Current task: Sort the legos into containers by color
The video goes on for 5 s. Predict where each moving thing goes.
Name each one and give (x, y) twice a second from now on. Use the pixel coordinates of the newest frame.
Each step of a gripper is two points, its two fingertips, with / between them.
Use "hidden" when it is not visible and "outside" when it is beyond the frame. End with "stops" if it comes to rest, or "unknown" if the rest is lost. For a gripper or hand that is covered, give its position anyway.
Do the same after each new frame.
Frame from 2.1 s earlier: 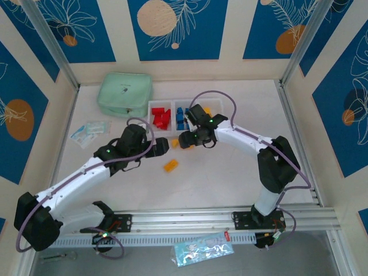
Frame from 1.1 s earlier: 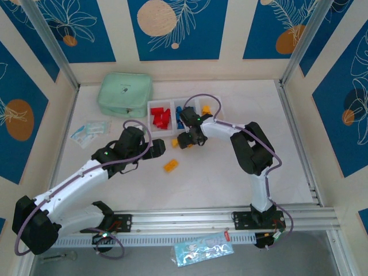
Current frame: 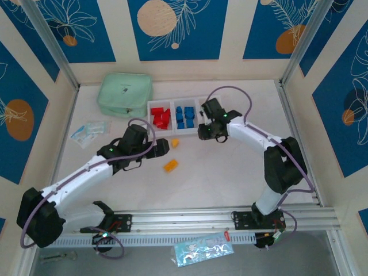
small yellow lego brick: (175, 143) (175, 143) (175, 143) (175, 143) hidden hidden (175, 143) hidden hidden hidden (214, 109)
robot's left gripper: (147, 150)/(165, 146) (158, 142)/(176, 138) (159, 139)/(177, 136) (153, 141)/(171, 138) (141, 150)/(160, 146) (138, 152)/(157, 147) (137, 152)/(156, 147) (139, 153)/(158, 148) (151, 147)/(170, 143) (160, 140)/(178, 136) (160, 140)/(178, 136)
robot's right gripper: (203, 135)/(208, 134) (207, 110)/(212, 110) (206, 109)/(216, 108) (195, 128)/(207, 126) (173, 147)/(187, 143) (170, 144)/(182, 140) (174, 142)/(180, 140) (177, 142)/(183, 140) (201, 120)/(207, 119) (207, 106)/(213, 105) (205, 106)/(216, 105)

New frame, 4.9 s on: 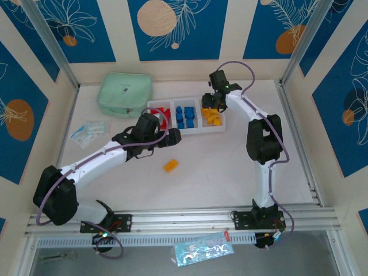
long yellow lego brick: (171, 166) (171, 166) (171, 166) (171, 166) (171, 166) (172, 165) (182, 151) (204, 124) (208, 113) stops
robot's left gripper: (160, 140)/(178, 136) (150, 143)/(169, 140) (136, 156)/(156, 152) (132, 159)/(151, 154) (126, 159)/(146, 154) (126, 159)/(146, 154) (130, 158)/(150, 154) (147, 146)/(166, 143) (156, 138)/(174, 135) (156, 138)/(174, 136) (121, 125)/(141, 121)
robot's right gripper: (206, 105)/(217, 104) (193, 124)/(206, 122) (174, 163)/(189, 160) (164, 169)/(179, 166) (163, 166)/(175, 163) (168, 165)/(174, 163) (176, 152)/(182, 151) (203, 125)/(208, 125) (208, 106)/(213, 107) (206, 107)/(217, 108) (231, 110)/(251, 114)

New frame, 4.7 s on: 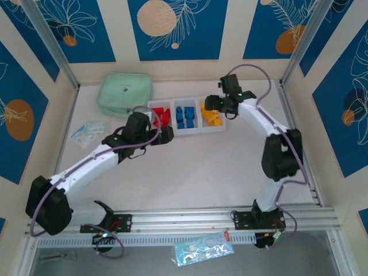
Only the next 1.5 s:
robot's left gripper: (152, 135)/(170, 132) (97, 136)/(118, 130) (105, 136)/(125, 135) (108, 130)/(128, 130)
robot's right gripper: (210, 106)/(225, 107) (240, 129)/(259, 135) (236, 129)/(254, 130) (233, 130)/(251, 129)

